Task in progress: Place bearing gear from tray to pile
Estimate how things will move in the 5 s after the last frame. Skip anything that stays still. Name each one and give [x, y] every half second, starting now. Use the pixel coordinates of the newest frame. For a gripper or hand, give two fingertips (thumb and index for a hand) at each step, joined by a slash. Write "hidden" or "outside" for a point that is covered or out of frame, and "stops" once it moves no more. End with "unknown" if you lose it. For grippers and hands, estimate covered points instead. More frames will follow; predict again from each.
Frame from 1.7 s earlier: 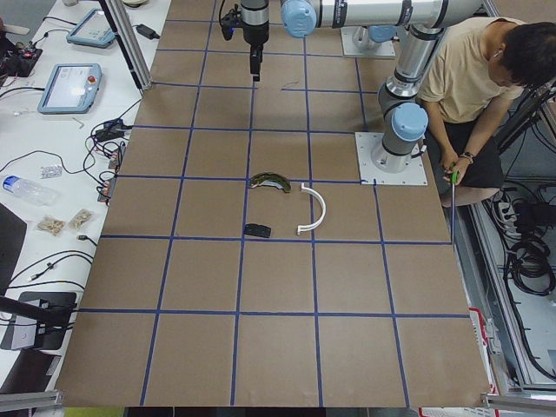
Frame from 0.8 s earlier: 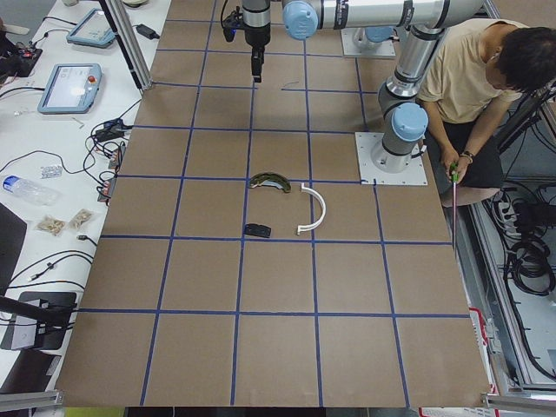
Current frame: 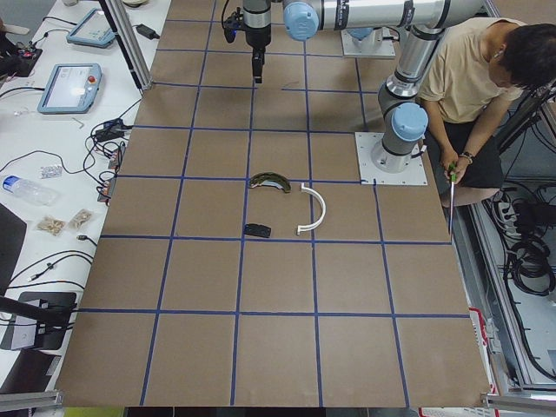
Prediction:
hand on the left: [453, 167]/[449, 175] [454, 166]/[449, 174] [454, 166]/[450, 174] [454, 167]/[450, 175] [453, 170]/[449, 177] [452, 173]/[448, 179] [454, 175]/[449, 181] [455, 177]/[451, 183] [455, 179]/[451, 185] [452, 177]/[447, 184] [450, 176]/[444, 183]
robot's right gripper: outside outside outside outside outside outside outside outside outside [237, 30]/[238, 27] [251, 64]/[252, 61]

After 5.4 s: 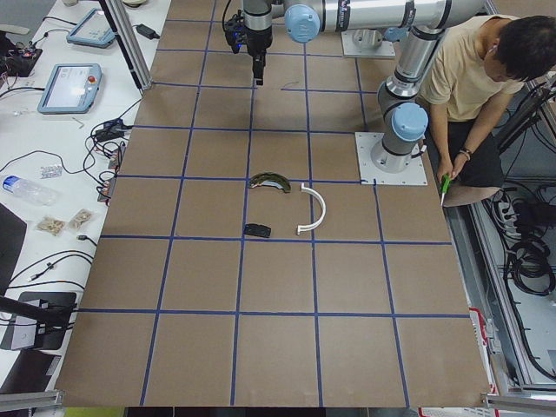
small black bearing gear: hidden [260, 94] [260, 94] [260, 94] [260, 94] [260, 94] [260, 94] [259, 93] [258, 93] [251, 96] [235, 104]
hand on the left: [447, 175]/[441, 182] [449, 175]/[443, 182] [450, 176]/[446, 183] [453, 176]/[448, 183] [454, 176]/[449, 183] [454, 175]/[450, 183] [456, 175]/[452, 183] [459, 177]/[454, 184] [461, 178]/[457, 185] [460, 178]/[457, 185] [456, 176]/[452, 184]
hand on the right: [452, 174]/[448, 181] [452, 174]/[449, 181] [453, 174]/[451, 182] [454, 175]/[453, 182] [456, 174]/[454, 182] [457, 174]/[456, 182] [458, 174]/[458, 182] [461, 174]/[461, 183] [463, 175]/[464, 183] [463, 175]/[463, 183] [458, 173]/[458, 182]
robot's left gripper: [260, 86]/[263, 68] [261, 87]/[263, 69] [256, 91]/[258, 73] [247, 89]/[248, 72] [250, 90]/[252, 75] [256, 99]/[258, 84] [257, 102]/[260, 89] [258, 101]/[259, 93] [259, 99]/[260, 95] [254, 97]/[254, 92] [235, 110]/[236, 105]
robot's right gripper: [259, 82]/[260, 79] [259, 91]/[261, 83] [242, 60]/[245, 49] [235, 20]/[236, 9] outside outside outside outside outside outside outside

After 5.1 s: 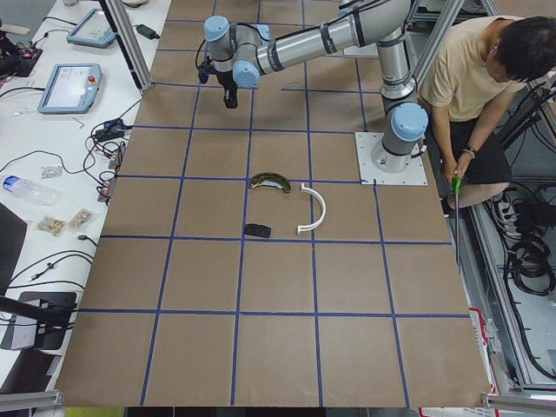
small black bearing gear: [232, 106] [240, 146] [249, 186] hidden hidden hidden hidden hidden [273, 198] stops
robot's left gripper: [232, 116]/[233, 111] [235, 155]/[236, 149] [252, 195]/[252, 188] [261, 203]/[261, 196] [267, 200]/[267, 193] [271, 201]/[271, 194] [270, 205]/[271, 191] [263, 203]/[265, 181] [251, 179]/[254, 157] [245, 145]/[249, 125] [244, 123]/[249, 105]
robot's right gripper: outside outside outside outside outside outside [237, 9]/[237, 6] [245, 57]/[246, 54] [264, 87]/[265, 84] [268, 93]/[269, 88] [246, 57]/[248, 46]

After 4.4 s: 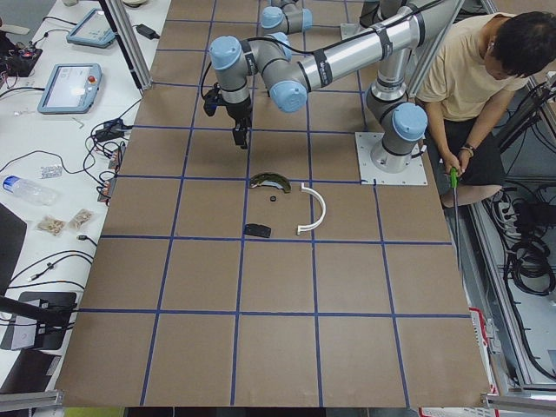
small black bearing gear: hidden hidden [270, 95] [270, 95] [270, 95] [270, 95] [270, 95] [269, 94] [255, 97] [238, 114] [240, 159]
robot's left gripper: [245, 150]/[249, 130] [244, 128]/[248, 109] [249, 103]/[254, 86] [261, 96]/[265, 81] [267, 99]/[270, 84] [268, 101]/[271, 87] [269, 101]/[271, 91] [269, 98]/[270, 94] [257, 95]/[258, 91] [236, 115]/[237, 110] [241, 163]/[242, 158]
robot's right gripper: [270, 94]/[271, 90] [250, 67]/[253, 56] [240, 11]/outside outside outside outside outside stops

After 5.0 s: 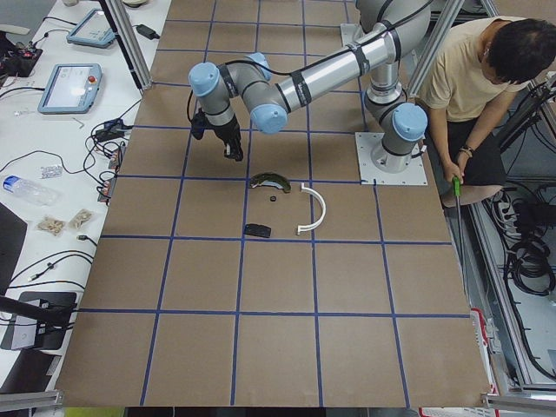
small black bearing gear: [239, 158] [249, 173] [259, 188] [268, 200] [272, 202] stops
robot's left gripper: [240, 160]/[241, 155] [256, 187]/[256, 182] [266, 198]/[266, 192] [272, 202]/[272, 196] [276, 206]/[276, 201] [279, 206]/[279, 200] [276, 208]/[276, 202] [274, 207]/[274, 201] [273, 210]/[273, 196] [265, 204]/[266, 188] [248, 168]/[249, 146]

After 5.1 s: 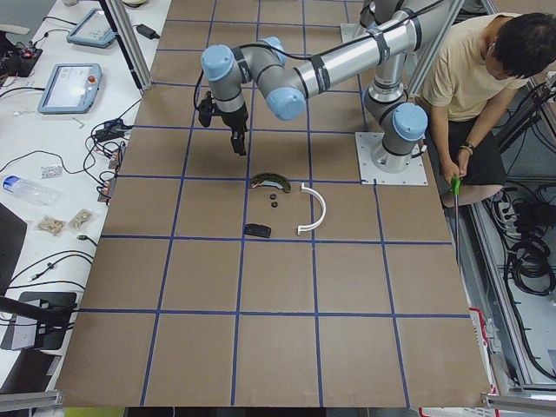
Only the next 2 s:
robot's left gripper: [244, 156]/[245, 135] [240, 104]/[243, 85] [252, 84]/[254, 67] [259, 79]/[260, 62] [260, 79]/[261, 61]

